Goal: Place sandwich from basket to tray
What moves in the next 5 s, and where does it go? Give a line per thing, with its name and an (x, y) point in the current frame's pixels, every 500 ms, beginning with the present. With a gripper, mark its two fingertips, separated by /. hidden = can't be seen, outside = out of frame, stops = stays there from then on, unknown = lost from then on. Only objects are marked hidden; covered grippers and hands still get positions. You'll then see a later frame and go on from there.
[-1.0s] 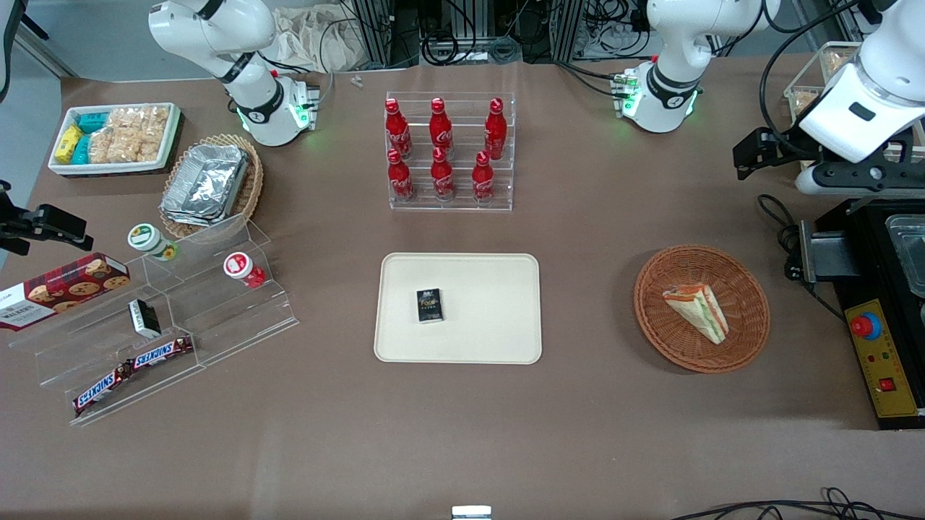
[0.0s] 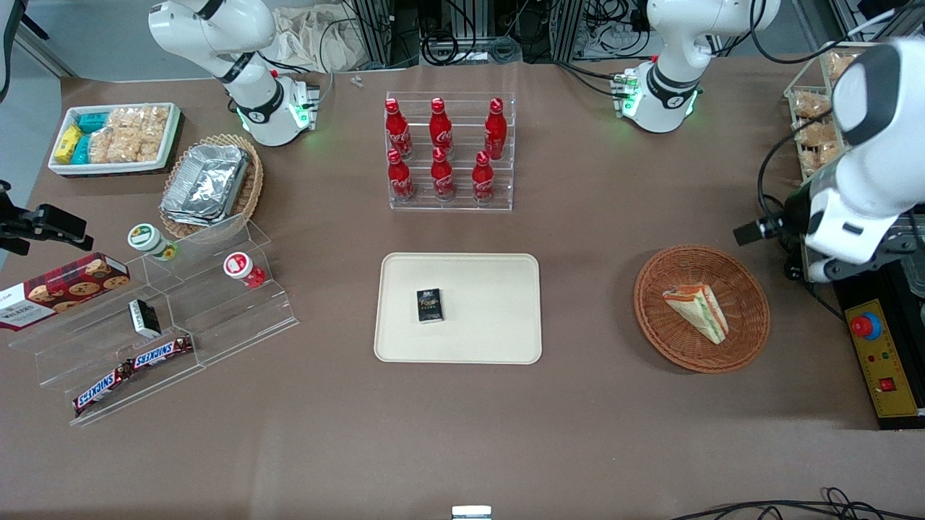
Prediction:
triangular sandwich: (698, 311) (698, 311) (698, 311) (700, 312) (703, 315) (706, 317) (633, 302) (545, 297) (516, 305) stops
gripper: (741, 247)/(787, 230) (713, 295)/(747, 273) (696, 317)/(724, 293) (702, 323)/(727, 296) (685, 318)/(711, 292) (691, 318)/(702, 307) (645, 287)/(655, 282) (518, 277)/(527, 277) (509, 295)/(522, 296) (507, 305)/(549, 302) (625, 276)/(679, 270)

